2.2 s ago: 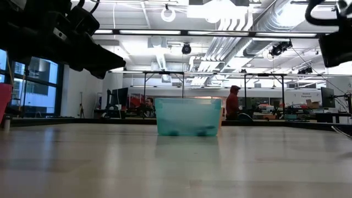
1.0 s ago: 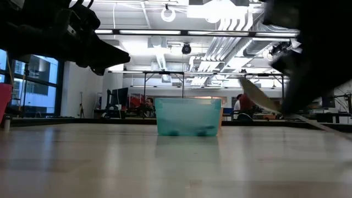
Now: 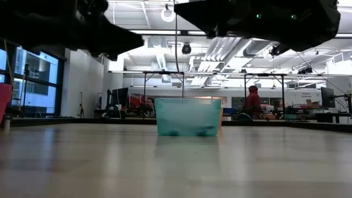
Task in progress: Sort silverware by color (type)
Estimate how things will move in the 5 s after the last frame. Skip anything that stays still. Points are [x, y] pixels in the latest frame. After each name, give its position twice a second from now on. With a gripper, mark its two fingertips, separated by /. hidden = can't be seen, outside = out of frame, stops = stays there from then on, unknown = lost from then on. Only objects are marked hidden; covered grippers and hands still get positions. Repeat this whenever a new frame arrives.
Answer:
metal spoon with orange handle: [176, 21] [177, 17] [177, 12] [178, 12] [164, 21] [78, 17] [15, 12] [10, 24] hidden hidden hidden
robot's left gripper: [142, 42]/[140, 40] [175, 26]/[174, 18] [182, 16]/[181, 11] [184, 10]/[184, 10] [171, 21]/[171, 21] [116, 19]/[116, 19] outside outside outside outside outside
robot's right gripper: [176, 9]/[176, 9] outside outside outside [180, 8]/[181, 11] [194, 32]/[195, 32] [199, 51]/[199, 51] [203, 61]/[203, 61] stops

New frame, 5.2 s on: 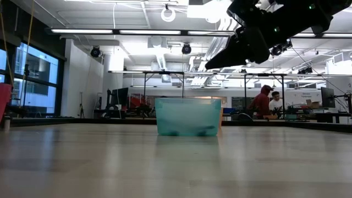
robot's left gripper: outside [49, 35]/[49, 35] [139, 57]/[139, 57] [137, 60]/[137, 60] [118, 49]/[118, 49] [100, 40]/[100, 40] [87, 18]/[87, 18] [95, 43]/[95, 43] [96, 54]/[96, 54] [97, 57]/[97, 57] [97, 57]/[97, 57]
robot's right gripper: [206, 66]/[206, 66] [207, 81]/[207, 81] [217, 80]/[217, 80] [252, 64]/[252, 64] [267, 50]/[267, 50] [272, 49]/[272, 49] [268, 48]/[268, 48] [266, 58]/[266, 58] [266, 66]/[266, 66] stops

